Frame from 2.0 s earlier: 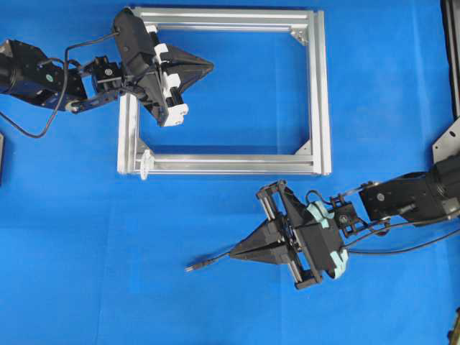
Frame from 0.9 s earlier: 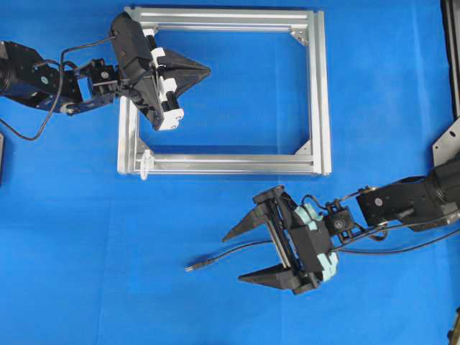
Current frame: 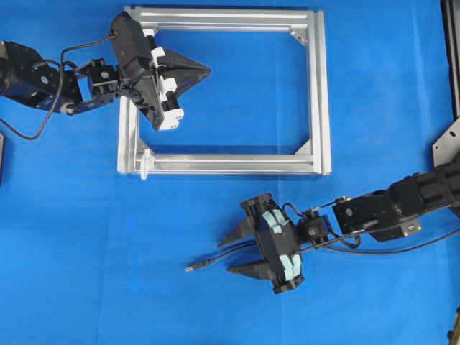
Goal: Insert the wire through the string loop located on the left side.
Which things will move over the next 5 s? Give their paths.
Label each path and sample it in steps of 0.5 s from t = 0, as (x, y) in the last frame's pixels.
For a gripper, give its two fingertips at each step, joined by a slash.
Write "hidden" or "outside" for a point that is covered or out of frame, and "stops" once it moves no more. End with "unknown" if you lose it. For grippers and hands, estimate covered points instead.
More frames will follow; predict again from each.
black wire with USB plug: (323, 249) (323, 249) (322, 247) (321, 246) (321, 246) (321, 246) (320, 236) (318, 203) (313, 190) (303, 197) (300, 198)
robot's right gripper: (229, 274)/(222, 249) (224, 260)/(224, 259) (223, 260)/(223, 259) (226, 257)/(226, 256) (226, 257)/(226, 256) (226, 257)/(226, 256) (224, 246)/(224, 245) (226, 178)/(226, 177) (224, 163)/(224, 162) (197, 164)/(197, 163) (192, 164)/(192, 164)

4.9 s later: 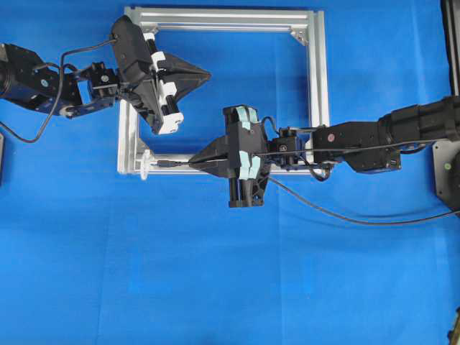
black wire with USB plug: (300, 198) (300, 198) (300, 198) (300, 199) (300, 199) (299, 199) (291, 199) (284, 201) stops
robot's left gripper: (208, 74)/(210, 78) (208, 74)/(210, 78) (208, 74)/(209, 78) (208, 74)/(209, 78) (208, 74)/(209, 78) (208, 74)/(209, 78) (208, 74)/(209, 78) (208, 75)/(210, 79) (207, 77)/(208, 81) (157, 87)/(159, 91) (111, 95)/(112, 99)
robot's right gripper: (192, 164)/(192, 164) (192, 164)/(192, 164) (192, 165)/(192, 164) (192, 164)/(192, 164) (192, 165)/(192, 164) (192, 166)/(192, 165) (172, 167)/(172, 166) (153, 166)/(153, 165) stops

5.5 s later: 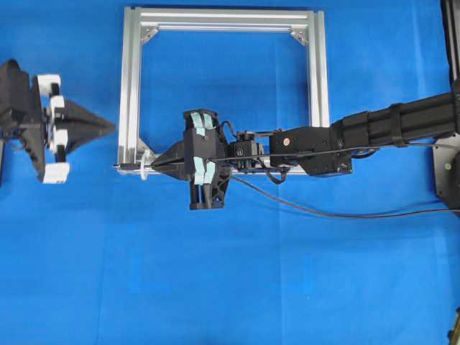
black wire with USB plug: (282, 201) (282, 201) (282, 201) (282, 201) (282, 201) (282, 201) (282, 201) (281, 201) (277, 202) (270, 202) (259, 206)
robot's left gripper: (112, 127)/(112, 132) (111, 153)/(110, 157) (112, 134)/(109, 182) (126, 143)/(124, 188) (134, 146)/(133, 190) (134, 146)/(133, 190) (135, 164)/(135, 170) (134, 164)/(134, 171) (133, 164)/(133, 171) (106, 161)/(106, 168) (90, 161)/(90, 168)
robot's right gripper: (153, 166)/(153, 165) (154, 166)/(154, 166) (154, 166)/(154, 166) (153, 166)/(153, 166) (154, 166)/(154, 166) (154, 166)/(154, 166) (154, 165)/(154, 165) (153, 167)/(153, 163) (152, 187)/(155, 141) stops

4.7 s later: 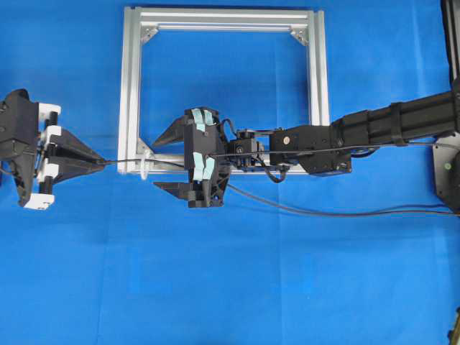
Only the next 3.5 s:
black wire with USB plug: (265, 202) (254, 209) (242, 207) (237, 202) (240, 204) (243, 204) stops
robot's left gripper: (101, 161)/(101, 168) (76, 158)/(75, 165) (44, 151)/(43, 159) (35, 149)/(33, 157) (41, 160)/(39, 168) (47, 142)/(35, 187) (47, 138)/(38, 181) (48, 134)/(39, 177)
robot's right gripper: (152, 188)/(155, 141) (152, 188)/(155, 141) (152, 188)/(155, 141) (152, 188)/(155, 141) (152, 187)/(155, 141) (152, 187)/(155, 141) (147, 182)/(150, 131) (145, 174)/(148, 119)

